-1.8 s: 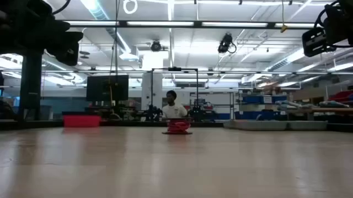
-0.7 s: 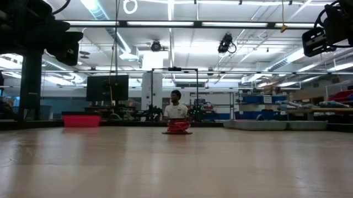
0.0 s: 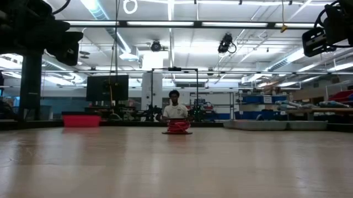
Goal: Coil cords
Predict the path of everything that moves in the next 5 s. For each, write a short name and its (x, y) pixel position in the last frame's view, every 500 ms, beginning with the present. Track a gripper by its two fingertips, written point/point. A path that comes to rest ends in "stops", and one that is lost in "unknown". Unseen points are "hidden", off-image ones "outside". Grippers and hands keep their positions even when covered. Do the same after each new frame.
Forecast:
robot's left gripper: (81, 36)/(68, 27) (82, 32)/(70, 26) (82, 32)/(70, 26) (82, 30)/(70, 23) (83, 21)/(70, 12) (83, 21)/(71, 10) (83, 18)/(71, 4) (95, 28)/(89, 15) (113, 30)/(111, 18) (135, 35)/(136, 26) (143, 63)/(144, 58)
robot's right gripper: (341, 3)/(327, 10) (341, 3)/(327, 10) (341, 3)/(327, 10) (341, 3)/(327, 10) (341, 3)/(327, 10) outside/(324, 7) (303, 4)/(296, 11) (272, 24)/(268, 30) (235, 42)/(233, 45) (215, 71)/(212, 71) (210, 92)/(204, 86)

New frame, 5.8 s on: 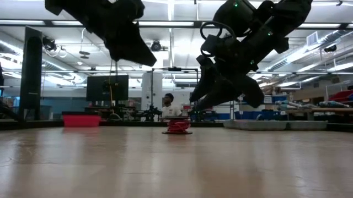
black spool of red cord: (178, 126) (178, 126) (177, 126) (176, 126) (175, 126) (172, 126) (167, 125) stops
robot's left gripper: (154, 66)/(156, 63) (153, 89)/(156, 88) (146, 96)/(149, 96) (129, 98)/(129, 99) (133, 96)/(134, 97) (133, 100)/(133, 102) (146, 86)/(146, 85) (159, 55)/(161, 54) outside outside outside
robot's right gripper: (197, 107)/(191, 99) (194, 119)/(187, 109) (191, 118)/(184, 108) (187, 115)/(181, 106) (188, 116)/(181, 107) (187, 115)/(181, 106) (198, 122)/(192, 115) (188, 79)/(187, 81) (176, 54)/(176, 56) (150, 64)/(150, 68) (133, 79)/(132, 82)

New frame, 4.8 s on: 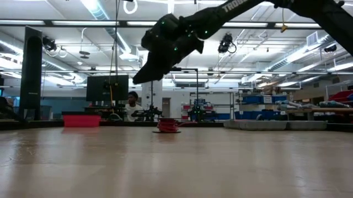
black spool of red cord: (167, 125) (167, 125) (167, 125) (167, 125) (167, 125) (167, 125) (167, 125) (167, 124) (170, 110) (177, 81) (183, 70)
robot's left gripper: outside (127, 1)/outside (127, 1)/outside (126, 3)/(128, 0) (123, 8)/(125, 5) (123, 8)/(125, 5) (122, 9)/(125, 6) (122, 9)/(125, 6) (123, 8)/(126, 5) (138, 17)/(141, 14) (152, 32)/(155, 28)
robot's right gripper: (136, 78)/(136, 81) (137, 91)/(136, 93) (168, 99)/(167, 99) (176, 113)/(173, 107) (177, 113)/(174, 105) (175, 127)/(169, 115) (172, 124)/(169, 115) (172, 118)/(172, 116) (173, 102)/(173, 102) (182, 68)/(182, 68) (188, 60)/(188, 60)

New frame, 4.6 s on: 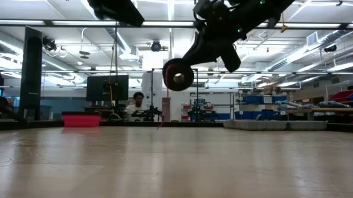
black spool of red cord: (178, 75) (185, 69) (188, 51) (190, 40) (190, 35) (188, 32) (187, 32) (186, 32) (185, 38) (192, 47) (199, 55)
robot's left gripper: (142, 26)/(145, 23) (153, 30)/(157, 26) (156, 45)/(164, 43) (167, 42)/(174, 40) (169, 48)/(176, 46) (173, 46)/(180, 43) (176, 47)/(177, 47) (182, 48)/(182, 48) (190, 61)/(190, 61) (168, 73)/(168, 73) (155, 48)/(155, 48)
robot's right gripper: (182, 63)/(182, 63) (189, 57)/(189, 57) (192, 37)/(192, 37) (197, 27)/(197, 27) (197, 25)/(197, 25) (194, 22)/(194, 22) (194, 22)/(194, 22) (192, 22)/(192, 22) (190, 27)/(190, 27) (195, 27)/(195, 27) (205, 44)/(205, 44)

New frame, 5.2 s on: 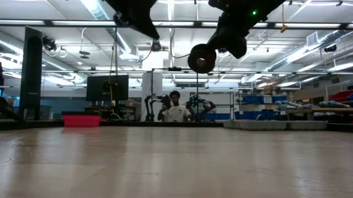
black spool of red cord: (202, 59) (198, 56) (194, 48) (200, 44) (208, 38) (205, 35) (202, 33) (196, 31) (195, 31) (189, 31) (182, 32)
robot's left gripper: (159, 38)/(159, 38) (174, 17)/(174, 17) (191, 20)/(191, 20) (188, 44)/(192, 41) (180, 39)/(185, 37) (172, 47)/(176, 49) (175, 48)/(179, 50) (183, 41)/(186, 42) (187, 36)/(189, 36) (187, 39)/(187, 39) (173, 51)/(173, 51)
robot's right gripper: (207, 48)/(207, 48) (200, 43)/(200, 43) (198, 37)/(198, 37) (207, 35)/(207, 35) (213, 27)/(213, 27) (212, 26)/(212, 26) (207, 23)/(207, 23) (201, 20)/(201, 20) (201, 20)/(201, 20) stops

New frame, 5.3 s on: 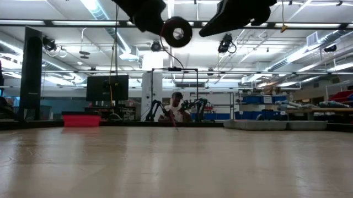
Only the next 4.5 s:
black spool of red cord: (177, 32) (178, 25) (178, 19) (180, 12) (181, 12) (175, 24) (175, 27) (180, 21) (186, 15) (187, 14)
robot's left gripper: (171, 37)/(171, 37) (173, 24)/(173, 24) (172, 24)/(172, 24) (176, 17)/(176, 17) (177, 16)/(177, 16) (168, 31)/(168, 31) (167, 33)/(167, 33) (175, 21)/(175, 21) (179, 21)/(179, 21) (180, 21)/(180, 21)
robot's right gripper: (202, 34)/(201, 34) (184, 50)/(184, 50) (184, 46)/(184, 45) (182, 44)/(182, 44) (183, 45)/(183, 45) (189, 38)/(189, 38) (219, 42)/(219, 42) (241, 71)/(237, 71) (204, 20)/(203, 20) (202, 15)/(201, 16)

